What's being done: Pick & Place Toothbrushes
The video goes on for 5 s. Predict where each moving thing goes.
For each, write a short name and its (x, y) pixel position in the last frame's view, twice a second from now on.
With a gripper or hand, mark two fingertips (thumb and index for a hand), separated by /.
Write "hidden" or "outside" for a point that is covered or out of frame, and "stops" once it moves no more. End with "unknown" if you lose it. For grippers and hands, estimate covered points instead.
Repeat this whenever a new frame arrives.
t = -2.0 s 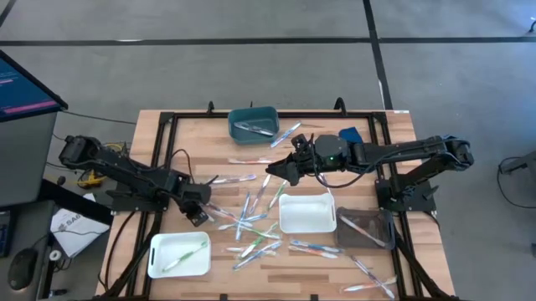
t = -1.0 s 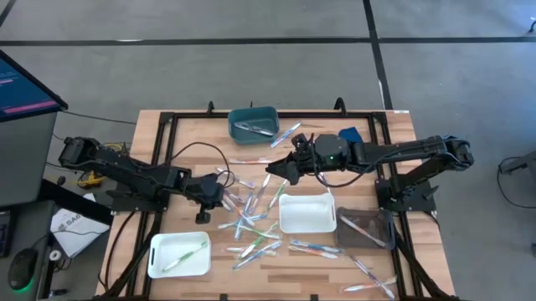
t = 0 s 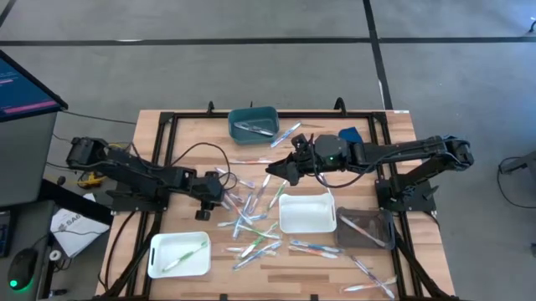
blue wrapped toothbrush: (216, 196) (214, 201) (214, 202) (221, 195) (228, 187) (236, 184) (244, 187) (250, 205) (250, 210) (248, 215) (246, 217)
robot's left gripper: (220, 199)/(219, 206) (217, 202)/(217, 203) (218, 203)/(218, 203) (229, 192)/(229, 192) (235, 182)/(235, 182) (236, 173)/(236, 173) (253, 184)/(253, 184) (257, 205)/(257, 206) (256, 209)/(256, 209) (256, 215)/(256, 215) (254, 219)/(254, 220)
robot's right gripper: (266, 170)/(269, 166) (266, 170)/(269, 167) (266, 170)/(269, 166) (266, 168)/(268, 165) (266, 169)/(268, 165) (266, 172)/(268, 169) (266, 174)/(269, 170) (271, 184)/(272, 180) (269, 193)/(270, 190) (261, 210)/(262, 206) (264, 215)/(266, 211)

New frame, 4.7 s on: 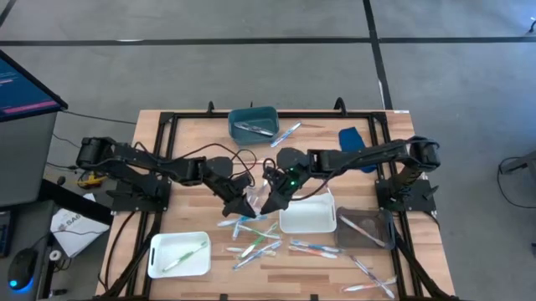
blue wrapped toothbrush: (246, 217) (247, 217) (247, 217) (247, 218) (247, 220) (253, 222) (283, 217) (312, 212) (313, 212) (309, 215) (305, 216)
robot's left gripper: (256, 216)/(256, 216) (254, 219)/(254, 219) (256, 216)/(256, 216) (256, 216)/(256, 216) (257, 214)/(257, 215) (256, 205)/(255, 207) (255, 177)/(254, 179) (257, 158)/(257, 160) (253, 159)/(254, 160) stops
robot's right gripper: (261, 215)/(263, 211) (264, 215)/(266, 211) (264, 215)/(266, 212) (265, 214)/(266, 212) (267, 214)/(267, 214) (268, 218)/(268, 218) (305, 205)/(305, 205) (327, 205)/(327, 204) (324, 202)/(323, 202) (323, 208)/(322, 206) (324, 206)/(321, 200)

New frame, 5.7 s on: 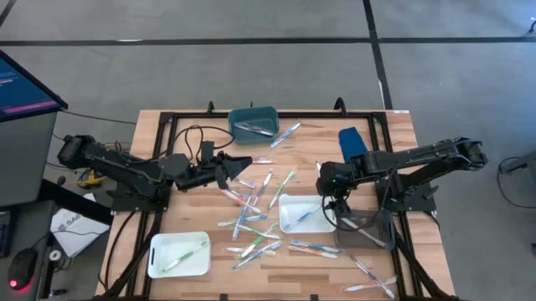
robot's left gripper: (252, 158)/(252, 159) (256, 159)/(256, 162) (255, 170)/(255, 173) (247, 175)/(247, 176) (238, 181)/(238, 184) (238, 180)/(239, 183) (240, 178)/(241, 182) (240, 182)/(240, 186) (242, 178)/(242, 182) stops
robot's right gripper: (324, 209)/(321, 196) (306, 190)/(304, 179) (292, 168)/(294, 161) (286, 158)/(287, 152) (271, 167)/(272, 162) (261, 170)/(262, 165) (263, 179)/(263, 173) (264, 179)/(264, 172) (260, 174)/(260, 169) (260, 171)/(260, 165) (261, 172)/(262, 164)

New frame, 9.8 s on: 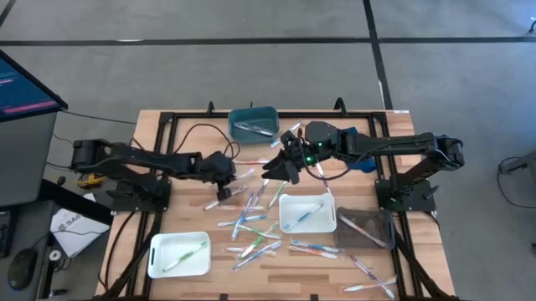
purple wrapped toothbrush: (233, 179) (250, 155) (253, 122) (260, 125) (256, 119) (255, 121) (255, 126) stops
robot's left gripper: (235, 178)/(235, 178) (248, 154)/(248, 154) (256, 122)/(256, 123) (261, 123)/(261, 123) (258, 118)/(258, 118) (256, 122)/(256, 122) (256, 122)/(258, 125) (259, 119)/(263, 123) (273, 116)/(276, 121) (284, 145)/(286, 151) (260, 162)/(262, 167)
robot's right gripper: (262, 176)/(263, 169) (262, 175)/(263, 168) (280, 161)/(283, 153) (298, 149)/(301, 139) (301, 144)/(305, 134) (301, 141)/(306, 131) stops

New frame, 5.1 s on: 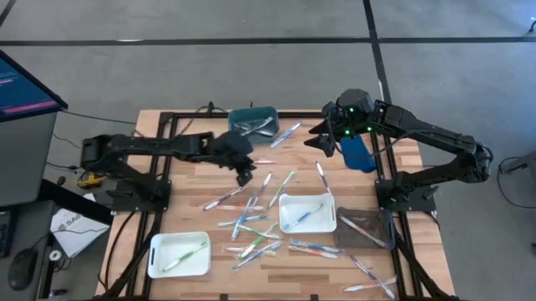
hand on the right: outside outside outside outside outside outside (318, 295)/(324, 284) (315, 286)/(324, 275) (315, 282)/(324, 271) (316, 281)/(323, 270) (319, 278)/(325, 268)
robot's left gripper: (252, 162)/(255, 167) (235, 168)/(238, 171) (237, 164)/(240, 168) (239, 163)/(242, 167) stops
robot's right gripper: (304, 142)/(309, 132) (303, 140)/(308, 130) (293, 145)/(302, 139) (284, 150)/(289, 143) (285, 131)/(293, 127) (282, 126)/(290, 121) (290, 131)/(292, 119) (296, 134)/(295, 122) stops

